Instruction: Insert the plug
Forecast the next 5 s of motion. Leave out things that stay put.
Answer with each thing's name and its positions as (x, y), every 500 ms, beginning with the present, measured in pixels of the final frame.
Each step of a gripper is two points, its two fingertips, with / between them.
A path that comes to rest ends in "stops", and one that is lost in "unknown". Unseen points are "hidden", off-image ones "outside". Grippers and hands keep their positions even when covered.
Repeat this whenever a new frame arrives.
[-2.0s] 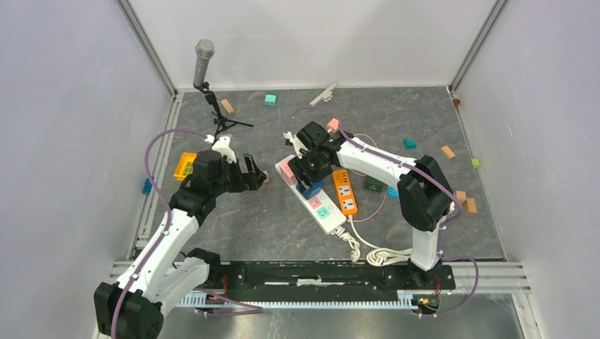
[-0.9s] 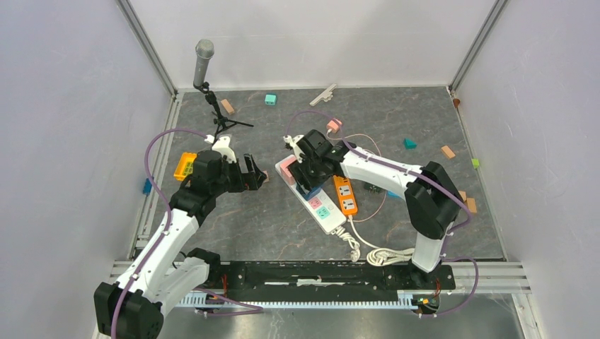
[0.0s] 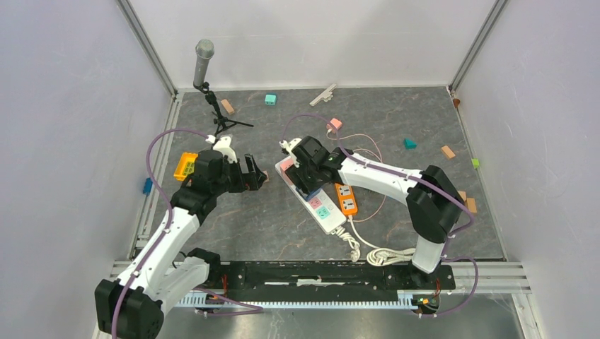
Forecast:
blue cube plug adapter: (307, 189) (313, 185) (318, 181) stops
robot's right gripper: (304, 191)/(317, 180) (313, 184)/(325, 175) (312, 184)/(324, 175) (310, 179)/(322, 170) (316, 183)/(329, 175) (315, 184)/(327, 176) (315, 184)/(327, 175) (314, 185)/(326, 176) (313, 186)/(325, 177) (313, 185)/(325, 176) (313, 179)/(326, 170)

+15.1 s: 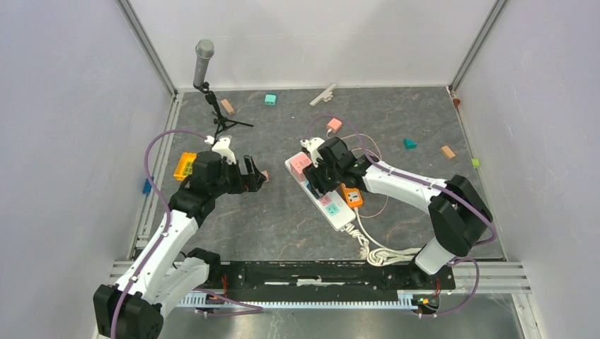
robot's right gripper: (314, 191)/(326, 180) (311, 188)/(324, 177) (310, 188)/(323, 177) (312, 190)/(324, 178) (312, 190)/(324, 178) (311, 187)/(324, 177) (312, 186)/(325, 178) (312, 188)/(326, 179) (311, 191)/(325, 181) (308, 190)/(322, 180) (322, 201)/(341, 188)

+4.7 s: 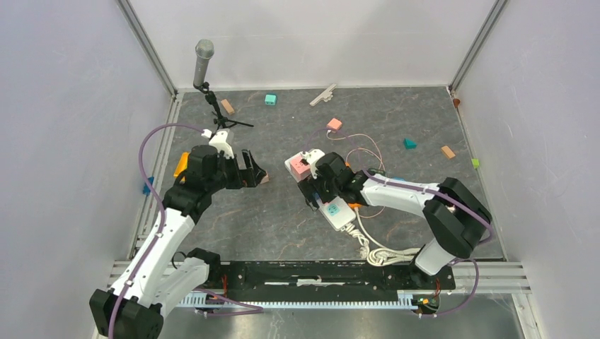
dark green cube plug adapter: (375, 180) hidden hidden (375, 180) (375, 180) (375, 180) (375, 180) (375, 180) (372, 174) (346, 141) (315, 163)
robot's left gripper: (242, 173)/(265, 172) (254, 169)/(275, 163) (283, 158)/(305, 156) (334, 160)/(359, 162) (366, 172)/(391, 179) (369, 175)/(393, 182) (354, 172)/(379, 177) (366, 173)/(388, 180) (365, 180)/(381, 186) (336, 140)/(350, 143) (310, 163)/(317, 175)
robot's right gripper: (309, 200)/(328, 186) (321, 215)/(338, 204) (320, 207)/(338, 196) (370, 177)/(396, 175) (398, 193)/(426, 196) (405, 198)/(433, 201) (397, 193)/(424, 197) (404, 175)/(433, 181) (403, 172)/(431, 176) (380, 157)/(404, 154) (345, 170)/(358, 155)

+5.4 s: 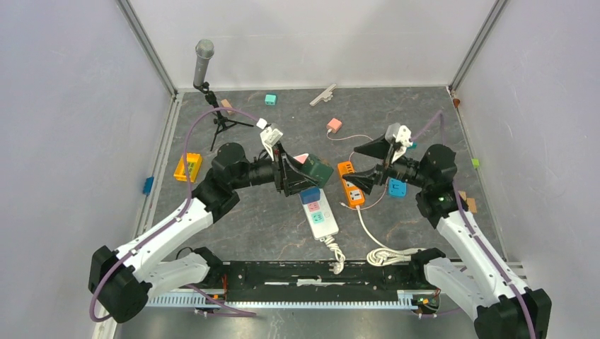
dark green cube plug adapter: (318, 172) (319, 195) (315, 206) (315, 206) (315, 198) (315, 191) (322, 174) (342, 149) (364, 165) (362, 181) (351, 197)
robot's left gripper: (314, 172)/(319, 182) (317, 194)/(317, 203) (311, 208)/(311, 215) (311, 208)/(311, 215) (309, 212)/(308, 218) (309, 208)/(308, 218) (280, 160)/(298, 175) (257, 164)/(281, 171) (258, 177)/(282, 180) (264, 199)/(287, 196) (283, 201)/(302, 197)
robot's right gripper: (343, 174)/(354, 149) (343, 210)/(344, 174) (334, 219)/(324, 185) (320, 226)/(303, 198) (313, 223)/(297, 202) (312, 221)/(296, 200) (318, 184)/(314, 161) (334, 156)/(345, 138) (359, 166)/(376, 155) (352, 192)/(368, 185) (338, 200)/(352, 196)

